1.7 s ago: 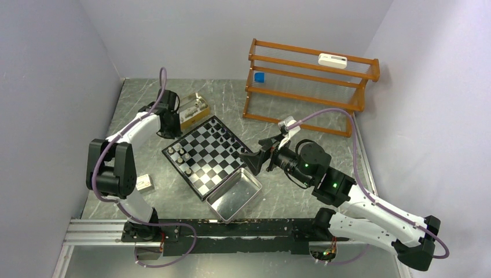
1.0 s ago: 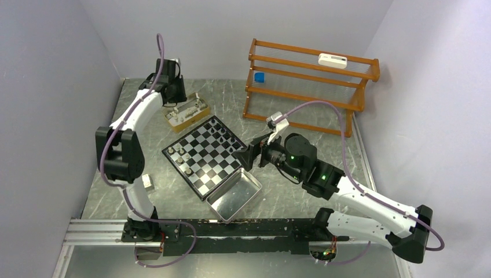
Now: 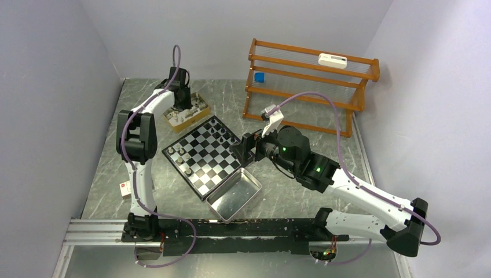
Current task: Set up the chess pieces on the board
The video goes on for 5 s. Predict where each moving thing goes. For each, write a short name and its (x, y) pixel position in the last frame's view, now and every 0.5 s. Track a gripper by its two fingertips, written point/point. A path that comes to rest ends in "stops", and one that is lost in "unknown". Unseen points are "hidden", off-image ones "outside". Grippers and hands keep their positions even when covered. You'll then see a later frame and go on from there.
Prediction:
white chess pawn: (182, 118) (182, 118) (182, 118) (182, 118) (182, 117) (179, 114) hidden hidden (189, 161) stops
robot's left gripper: (187, 108)/(190, 108) (182, 113)/(186, 113) (181, 114)/(185, 114) (181, 118)/(184, 117) (182, 117)/(183, 117) (183, 111)/(184, 111) (186, 126)/(187, 126) (192, 144)/(194, 144) (192, 157)/(194, 157) stops
robot's right gripper: (231, 146)/(251, 135) (231, 145)/(251, 134) (233, 146)/(252, 134) (233, 146)/(252, 134) (233, 146)/(252, 135) (233, 147)/(253, 136) (238, 148)/(257, 137) (242, 151)/(261, 141) stops

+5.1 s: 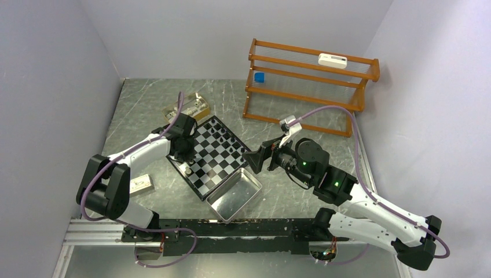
robot's left gripper: (191, 160)/(192, 160) (190, 161)/(192, 161) (190, 161)/(192, 161) (191, 155)/(194, 155) (191, 130)/(195, 130) (188, 106)/(192, 106) stops

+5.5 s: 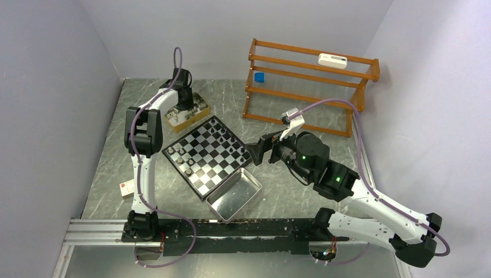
white chess pawn: (187, 112) (187, 112) hidden hidden hidden (199, 159) (202, 163) (198, 164) (196, 166) stops
robot's left gripper: (190, 109)/(192, 109) (190, 109)/(191, 109) (190, 103)/(191, 103) (196, 105)/(197, 105) (192, 133)/(194, 132) (198, 153)/(199, 153) (198, 160)/(200, 161) (199, 160)/(202, 160) (200, 161)/(203, 161) (196, 162)/(199, 163) (197, 164)/(200, 164)
robot's right gripper: (246, 144)/(268, 134) (245, 144)/(266, 135) (244, 145)/(265, 135) (230, 144)/(250, 136) (226, 148)/(245, 142) (238, 150)/(256, 143) (245, 151)/(263, 143) stops

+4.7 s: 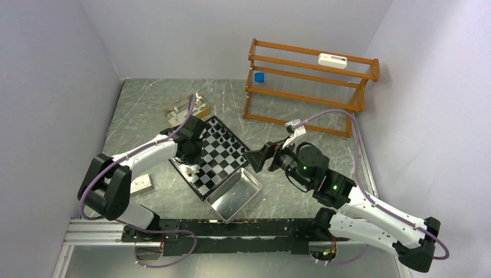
robot's left gripper: (196, 163)/(198, 163) (199, 165)/(203, 166) (201, 171)/(205, 172) (200, 175)/(204, 176) (202, 173)/(204, 174) (222, 154)/(224, 154) (234, 147)/(234, 147) (234, 148)/(235, 148) (234, 151)/(235, 151) (232, 156)/(233, 157) (232, 157)/(232, 158)
robot's right gripper: (245, 152)/(264, 145) (245, 154)/(264, 146) (246, 153)/(264, 146) (246, 154)/(264, 146) (246, 154)/(265, 147) (231, 158)/(247, 153) (221, 156)/(234, 150) (228, 152)/(233, 150) (231, 155)/(233, 153) (230, 161)/(232, 158) (229, 165)/(239, 151)

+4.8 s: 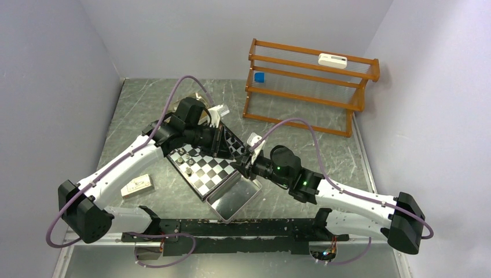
white chess pawn: hidden hidden (239, 205) (246, 199) (247, 197) (241, 201) (239, 203) hidden hidden (243, 200) (241, 202)
robot's left gripper: (232, 157)/(233, 157) (224, 152)/(225, 153) (220, 157)/(223, 157) (224, 163)/(226, 164) (210, 152)/(212, 152) stops
robot's right gripper: (230, 162)/(233, 158) (235, 166)/(250, 147) (240, 165)/(256, 154) (240, 171)/(252, 166) (236, 179)/(244, 174) (241, 191)/(249, 185) (237, 201)/(244, 191) (239, 203)/(244, 194) (242, 198)/(244, 194) (235, 195)/(240, 188) (234, 201)/(241, 192)

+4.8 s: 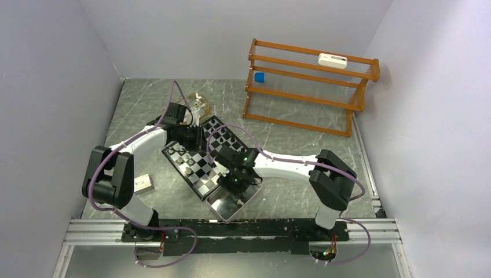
white chess pawn: (240, 202) (241, 202) (242, 200) (242, 200) (233, 188) (224, 150) (218, 137) (214, 133) (213, 132) (211, 131) hidden
robot's left gripper: (209, 152)/(211, 151) (208, 151)/(210, 151) (208, 151)/(210, 151) (207, 151)/(209, 151) (206, 147)/(208, 147) (210, 139)/(212, 139) (212, 137)/(214, 137) (213, 134)/(214, 134) (214, 134)/(214, 134) (210, 133)/(211, 133) (204, 145)/(205, 145)
robot's right gripper: (235, 199)/(241, 191) (235, 202)/(241, 193) (239, 202)/(243, 196) (240, 199)/(242, 196) (232, 185)/(234, 183) (225, 149)/(227, 150) (218, 131)/(220, 132) (216, 130)/(217, 131) (214, 131)/(216, 133) (214, 131)/(221, 137) (234, 137)/(248, 143)

